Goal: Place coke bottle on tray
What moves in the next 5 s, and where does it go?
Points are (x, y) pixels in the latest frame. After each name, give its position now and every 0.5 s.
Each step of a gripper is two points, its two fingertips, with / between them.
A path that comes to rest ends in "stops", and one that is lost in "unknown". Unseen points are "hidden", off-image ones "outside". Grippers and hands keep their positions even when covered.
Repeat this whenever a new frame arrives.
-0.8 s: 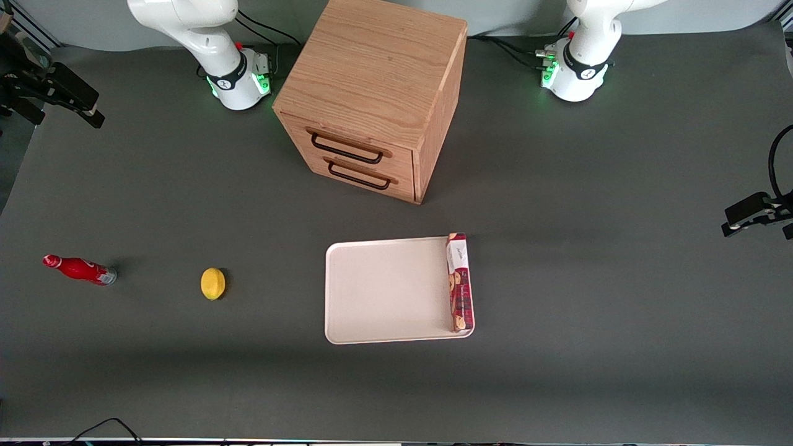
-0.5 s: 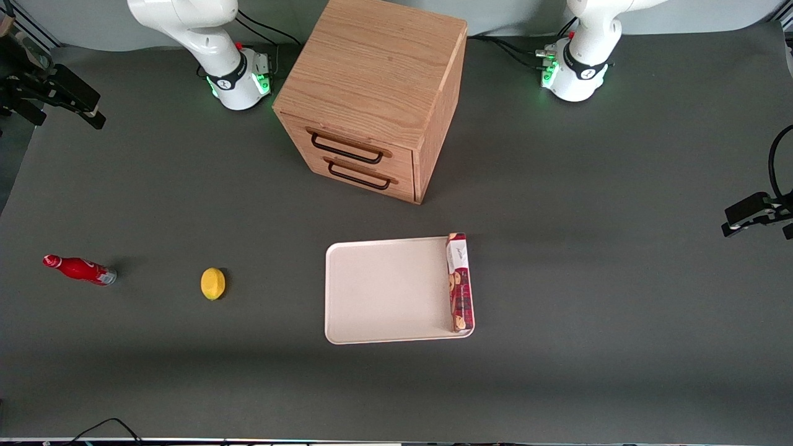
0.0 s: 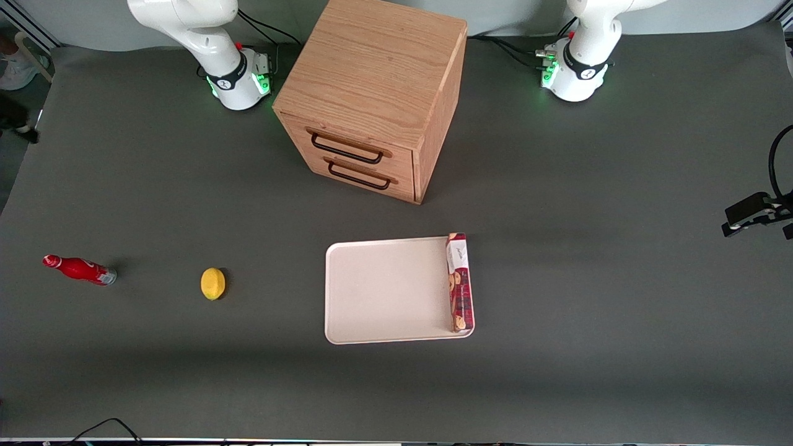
red coke bottle: (84, 270) (84, 270) (84, 270) (84, 270) (76, 268) (56, 264) (36, 260) (61, 218) (107, 184) (188, 208) (270, 233)
gripper: outside/(37, 140) outside/(7, 220) (16, 275)/(55, 258) (33, 275)/(68, 259) (45, 268)/(71, 256) (54, 266)/(66, 261) (5, 255)/(20, 249) outside (80, 150)/(98, 146) (217, 164)/(233, 165) (277, 207)/(292, 211)

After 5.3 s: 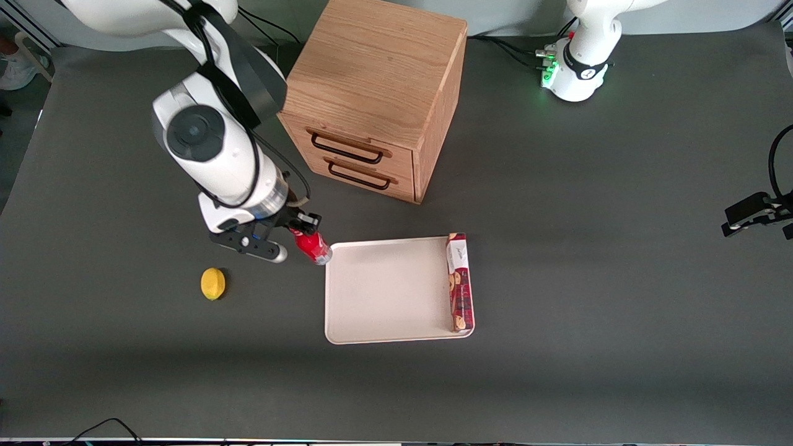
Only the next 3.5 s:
red coke bottle: (312, 245) (334, 264) stops
gripper: (295, 227)/(308, 231) (321, 250)/(333, 255) (326, 254)/(342, 260) (310, 245)/(346, 259) (221, 164)/(273, 175) (36, 123)/(93, 131) (54, 151)/(105, 159) (54, 151)/(101, 157)

